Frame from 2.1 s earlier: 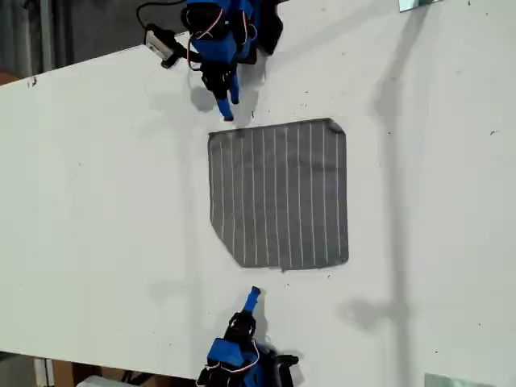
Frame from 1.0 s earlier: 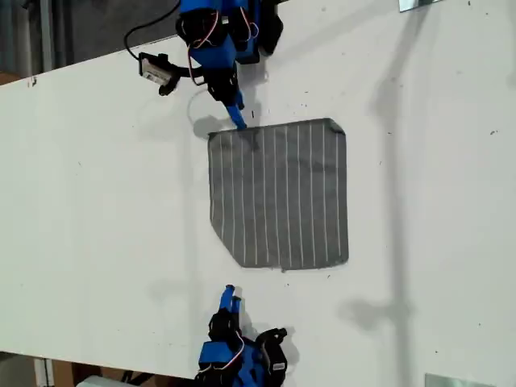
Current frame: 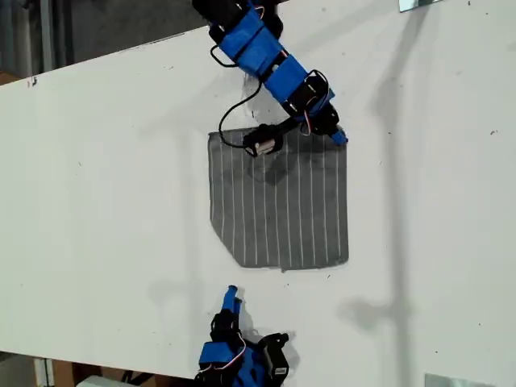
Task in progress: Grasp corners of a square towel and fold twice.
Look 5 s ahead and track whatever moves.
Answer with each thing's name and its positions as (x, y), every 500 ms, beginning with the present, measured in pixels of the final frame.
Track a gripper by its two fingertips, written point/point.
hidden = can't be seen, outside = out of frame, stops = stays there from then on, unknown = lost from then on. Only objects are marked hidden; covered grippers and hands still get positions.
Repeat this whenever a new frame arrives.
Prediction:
gray striped towel: (280, 194) (281, 193) (281, 193) (281, 193) (281, 193) (280, 193) (280, 193) (290, 199) (282, 203) (271, 205) (264, 208)
robot's left gripper: (239, 295)/(237, 287) (240, 295)/(239, 287) (259, 291)/(259, 284) (312, 280)/(317, 270) (330, 262)/(338, 251) (339, 252)/(347, 241) (346, 255)/(346, 254) (354, 249)/(355, 248) (331, 255)/(332, 255) (292, 255)/(293, 255) (273, 267)/(273, 267)
robot's right gripper: (325, 120)/(312, 97) (336, 132)/(335, 131) (334, 135)/(333, 135) (333, 134)/(333, 134) (334, 135)/(333, 134) (334, 135)/(334, 134) (336, 135)/(336, 134) (333, 131)/(333, 131) (319, 135)/(318, 134) (276, 151)/(276, 151) (251, 160)/(251, 160)

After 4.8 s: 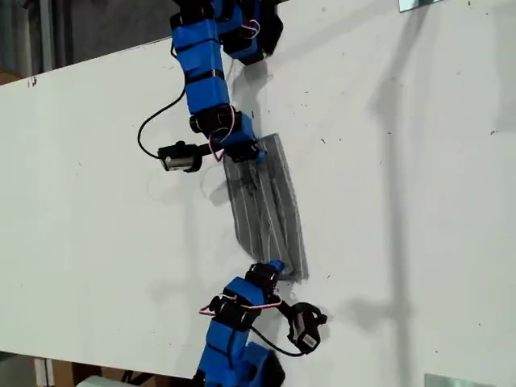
gray striped towel: (266, 207) (260, 210) (261, 210) (261, 210) (261, 206) (261, 205) (262, 205) (264, 205) (259, 188) (252, 154) (251, 159)
robot's left gripper: (282, 263)/(282, 262) (260, 269)/(260, 269) (261, 273)/(261, 272) (275, 275)/(275, 275) (280, 274)/(280, 273) (286, 272)/(286, 271) (284, 277)/(289, 264) (279, 285)/(283, 273) (275, 293)/(278, 280) (270, 295)/(272, 281) (252, 297)/(253, 283)
robot's right gripper: (260, 157)/(260, 157) (239, 163)/(239, 162) (249, 162)/(248, 161) (258, 158)/(258, 157) (267, 142)/(267, 141) (271, 140)/(269, 136) (268, 133)/(260, 115) (248, 134)/(237, 107) (251, 132)/(249, 127) (250, 101)/(250, 100) (247, 101)/(247, 100)

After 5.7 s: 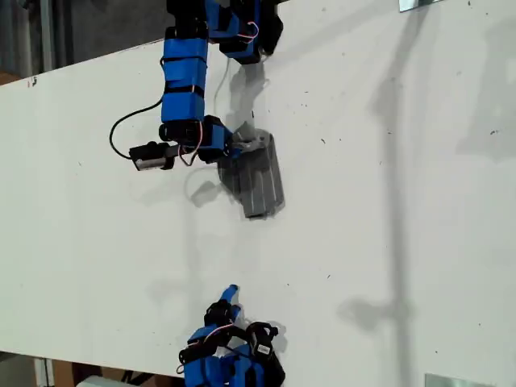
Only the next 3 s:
gray striped towel: (251, 170) (248, 183) stops
robot's left gripper: (235, 301)/(235, 287) (235, 301)/(234, 287) (235, 301)/(234, 287) (235, 301)/(234, 287) (235, 301)/(234, 288) (237, 300)/(235, 290) (249, 295)/(249, 288)
robot's right gripper: (235, 154)/(235, 153) (237, 177)/(237, 176) (241, 188)/(231, 170) (224, 172)/(217, 153) (246, 137)/(246, 117) (257, 125)/(261, 112) (262, 107)/(266, 93)

